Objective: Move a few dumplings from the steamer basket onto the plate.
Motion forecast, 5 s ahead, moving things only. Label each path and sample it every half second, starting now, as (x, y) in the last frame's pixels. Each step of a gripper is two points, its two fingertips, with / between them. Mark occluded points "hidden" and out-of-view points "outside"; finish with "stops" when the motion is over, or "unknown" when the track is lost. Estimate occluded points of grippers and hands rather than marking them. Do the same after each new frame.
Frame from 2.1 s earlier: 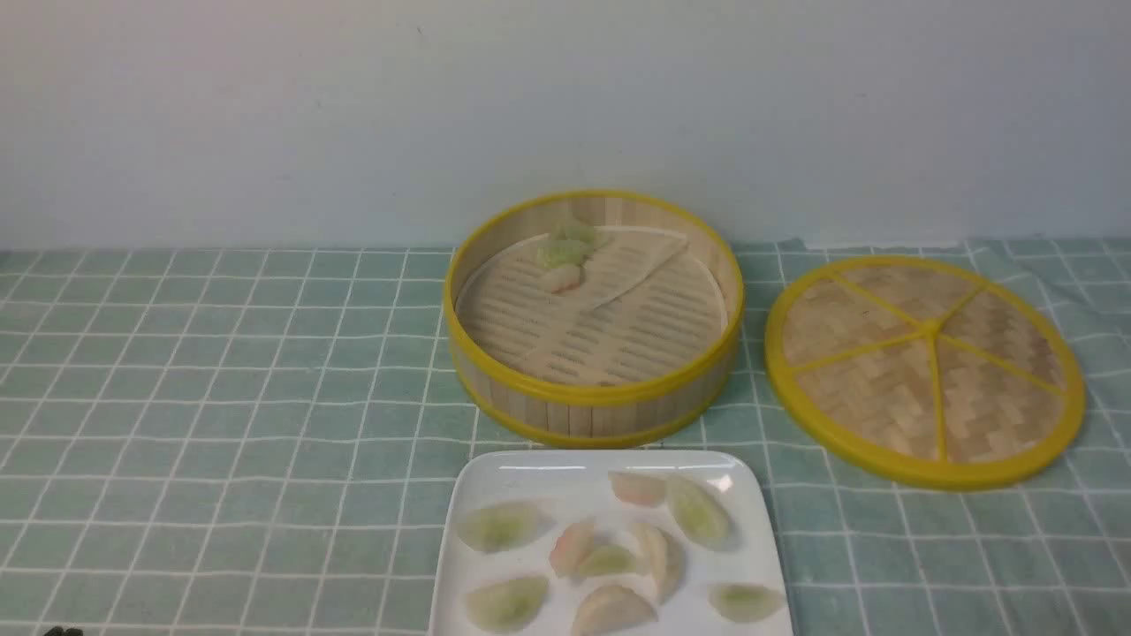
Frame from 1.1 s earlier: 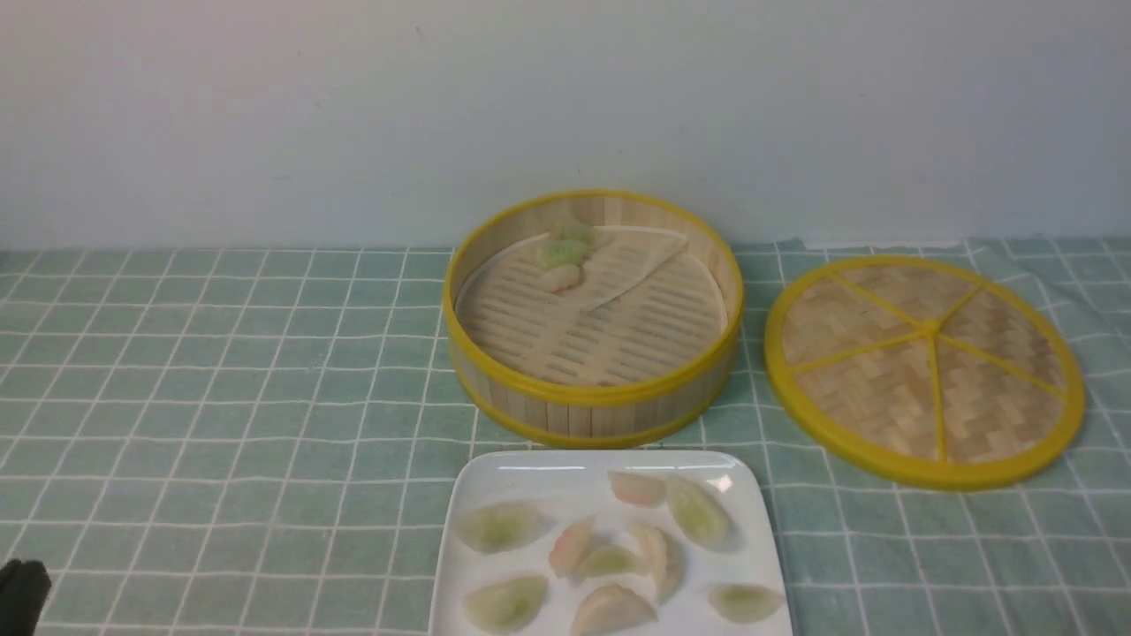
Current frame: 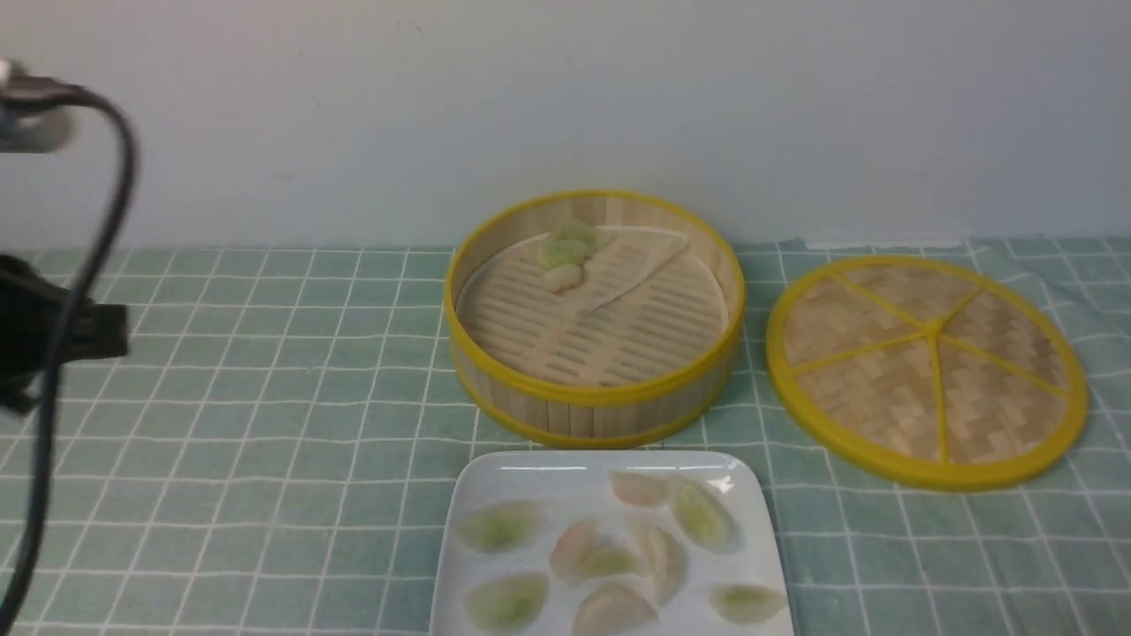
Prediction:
pale pink dumpling: (560, 277) (560, 277) (560, 277) hidden hidden hidden hidden (566, 505) stops
robot's left gripper: (73, 322)/(73, 322) (377, 213)/(377, 213) (535, 236)/(541, 240) (548, 263)/(581, 288) (555, 257)/(567, 266) (513, 196)/(527, 207) (494, 412)/(509, 424) (569, 480)/(588, 500) (568, 292)/(577, 299) (575, 191)/(577, 192) (562, 222)/(595, 253)

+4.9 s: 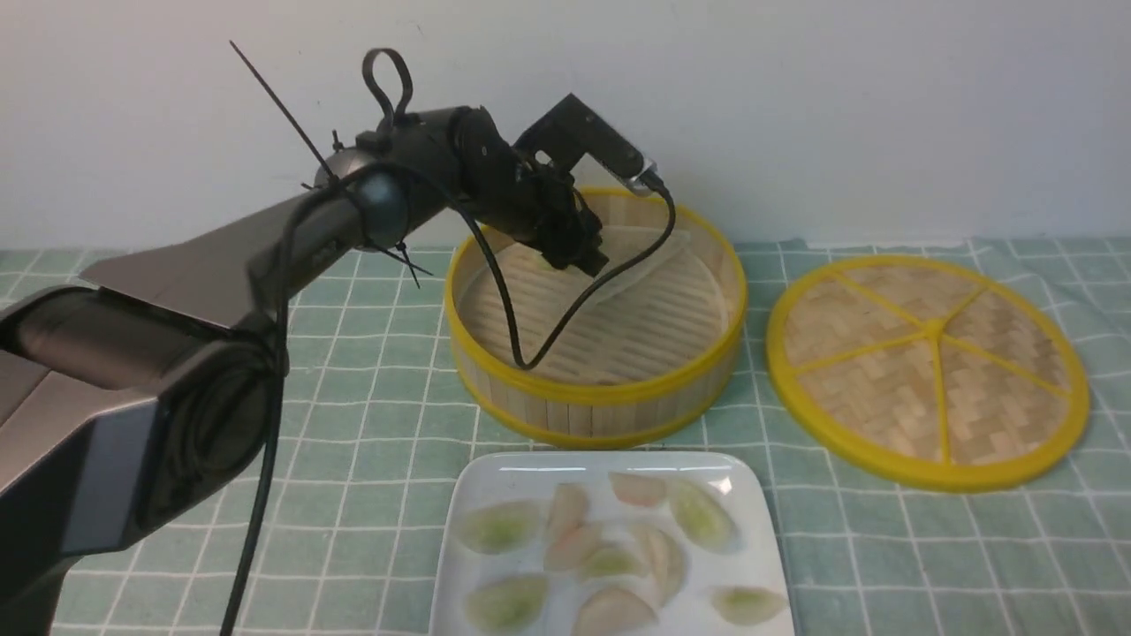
green dumpling: hidden hidden hidden (537, 315) (549, 472) (568, 558) (576, 592) stops
robot's left gripper: (566, 217)/(593, 242) (564, 235)/(593, 261) (571, 199)/(584, 210) (570, 233)/(585, 242) (577, 520)/(592, 533) (581, 536)/(611, 562) (611, 430)/(627, 440) (499, 169)/(499, 169) (92, 115)/(92, 115) outside outside

